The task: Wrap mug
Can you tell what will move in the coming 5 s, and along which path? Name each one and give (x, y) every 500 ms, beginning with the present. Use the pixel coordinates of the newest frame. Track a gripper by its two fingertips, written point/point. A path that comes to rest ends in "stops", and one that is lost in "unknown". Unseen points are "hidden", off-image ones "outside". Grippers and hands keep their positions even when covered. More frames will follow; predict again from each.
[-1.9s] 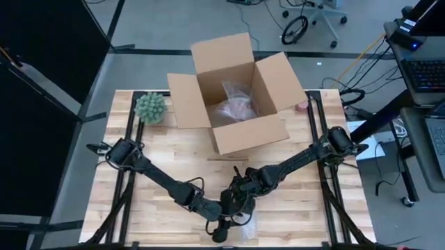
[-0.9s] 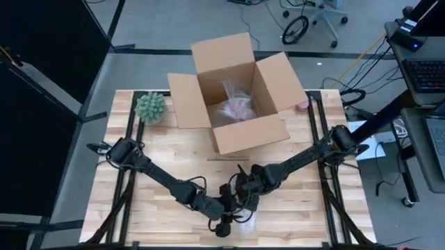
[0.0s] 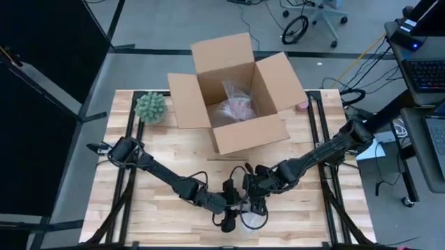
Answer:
orange mug: (245, 204) (245, 203) (246, 203) (246, 203) (246, 203) (246, 203) (246, 203) (244, 203) (252, 205) (263, 208) (258, 207)
clear bubble wrap: (248, 210) (248, 209) (246, 208) (247, 208) (247, 208) (246, 208) (246, 208) (245, 208) (253, 209) (264, 211) (259, 207)
left gripper: (248, 211)/(248, 202) (250, 203)/(249, 199) (251, 203)/(250, 200) (251, 203)/(250, 200) (251, 203)/(250, 200) (251, 203)/(250, 200) (250, 203)/(250, 200) (249, 204)/(248, 200) (239, 204)/(238, 198) (227, 205)/(225, 195) (216, 203)/(214, 193)
right gripper: (243, 203)/(241, 197) (244, 202)/(241, 195) (250, 200)/(246, 192) (243, 201)/(240, 195) (241, 203)/(238, 198) (242, 202)/(239, 197) (249, 201)/(245, 193) (242, 208)/(238, 198) (247, 210)/(243, 201) (255, 210)/(251, 201) (251, 200)/(247, 193)

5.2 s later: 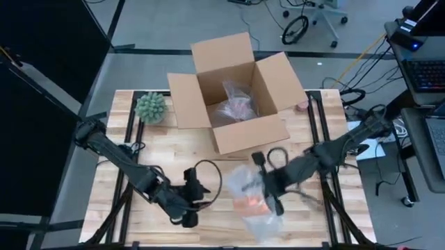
orange mug: (252, 205) (225, 127) (236, 68) (236, 99) (236, 103) stops
clear bubble wrap: (254, 204) (227, 125) (238, 74) (236, 97) (236, 99) (234, 99) stops
left gripper: (212, 202)/(211, 192) (206, 181)/(206, 170) (208, 179)/(207, 169) (208, 178)/(207, 167) (208, 180)/(207, 169) (209, 181)/(208, 171) (209, 182)/(209, 172) (209, 182)/(209, 172) (209, 182)/(209, 171) (209, 179)/(209, 169) (206, 173)/(206, 165)
right gripper: (246, 194)/(242, 187) (232, 119)/(232, 110) (229, 71)/(230, 65) (230, 101)/(232, 94) (230, 103)/(232, 97) (227, 102)/(230, 95) (228, 96)/(232, 87) (228, 88)/(233, 80) (221, 92)/(226, 83) (238, 81)/(241, 72) (252, 83)/(254, 76)

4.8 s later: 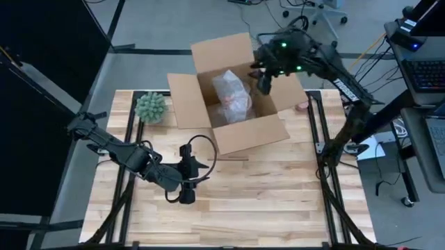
left gripper: (210, 178)/(209, 167) (201, 165)/(200, 161) (194, 163)/(194, 160) (193, 161)/(193, 159) (192, 161)/(192, 159) (193, 166)/(192, 165) (190, 168)/(190, 166) (181, 158)/(181, 156) (175, 145)/(175, 144) (175, 140)/(175, 138) (175, 140)/(175, 138)
right gripper: (248, 74)/(250, 66) (259, 95)/(260, 91) (277, 120)/(277, 118) (281, 132)/(281, 130) (280, 133)/(280, 131) (279, 138)/(279, 136) (282, 140)/(282, 139) stops

